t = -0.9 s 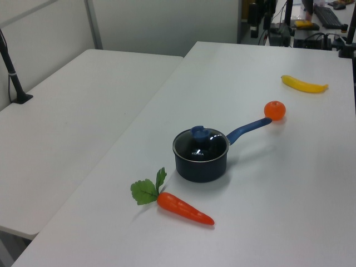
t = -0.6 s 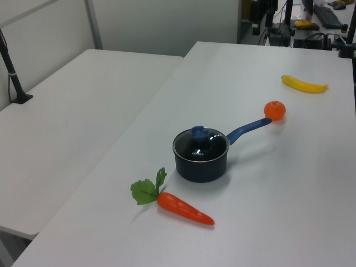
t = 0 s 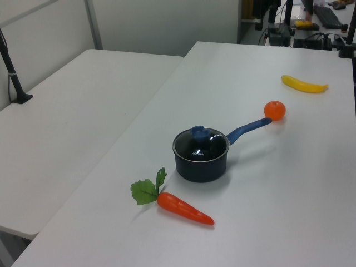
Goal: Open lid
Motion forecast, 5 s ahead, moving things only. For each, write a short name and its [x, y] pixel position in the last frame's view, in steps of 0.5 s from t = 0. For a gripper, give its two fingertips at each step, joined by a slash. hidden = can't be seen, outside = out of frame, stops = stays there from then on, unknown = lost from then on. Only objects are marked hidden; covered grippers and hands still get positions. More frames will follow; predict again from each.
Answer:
gripper: [271, 23]/[259, 30] [265, 24]/[252, 31] [264, 32]/[252, 39] [263, 39]/[250, 47] [256, 43]/[242, 48] [229, 78]/[216, 85] [214, 107]/[201, 117] [207, 118]/[196, 129] [207, 127]/[197, 138] stops

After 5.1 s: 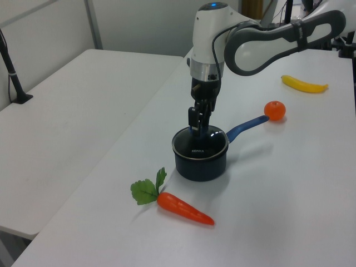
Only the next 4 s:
glass lid with blue knob: [200, 141] [198, 128] [215, 100] [231, 95] [234, 101] [232, 107] stops
gripper: [204, 127]/[196, 135] [203, 113]/[194, 121] [220, 86]/[211, 92] [240, 82]/[232, 87] [239, 91]/[230, 96] [236, 98]/[226, 103] [238, 100]/[228, 105] [240, 85]/[228, 91] [263, 47]/[251, 54]

